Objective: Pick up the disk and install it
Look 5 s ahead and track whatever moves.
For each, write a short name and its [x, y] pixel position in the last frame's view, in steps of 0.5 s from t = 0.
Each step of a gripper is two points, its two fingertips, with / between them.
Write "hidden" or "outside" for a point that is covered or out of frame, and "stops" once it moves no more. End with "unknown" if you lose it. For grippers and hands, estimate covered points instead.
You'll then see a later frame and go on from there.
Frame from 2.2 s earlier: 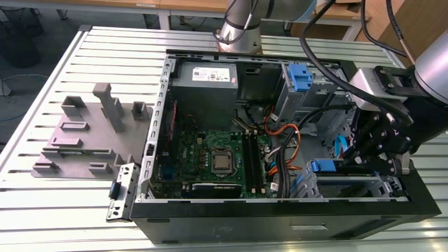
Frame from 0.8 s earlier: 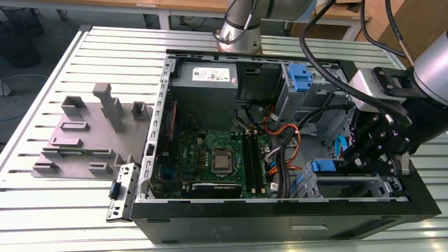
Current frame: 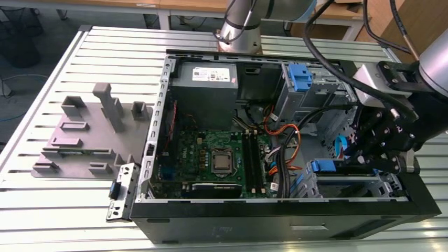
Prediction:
gripper: [349, 154]/[352, 161] [352, 151]/[354, 159] [353, 151]/[356, 159] [354, 151]/[356, 159] [354, 151]/[356, 159] [354, 151]/[357, 158] [357, 148]/[360, 155] [358, 146]/[360, 153] [356, 141]/[359, 149] [359, 140]/[362, 147] [366, 139]/[369, 147]

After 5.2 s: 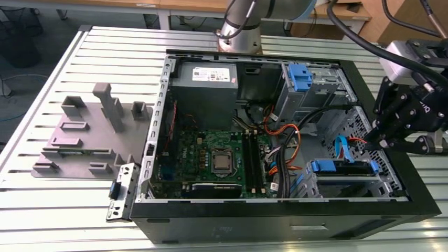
gripper: [369, 139]/[372, 147] [375, 140]/[378, 147] [373, 142]/[376, 149] [371, 143]/[374, 151] [370, 144]/[374, 151] [371, 145]/[373, 150] [371, 146]/[373, 149] [370, 146]/[371, 149] [365, 146]/[366, 150] [366, 150]/[367, 153] [367, 153]/[368, 157]

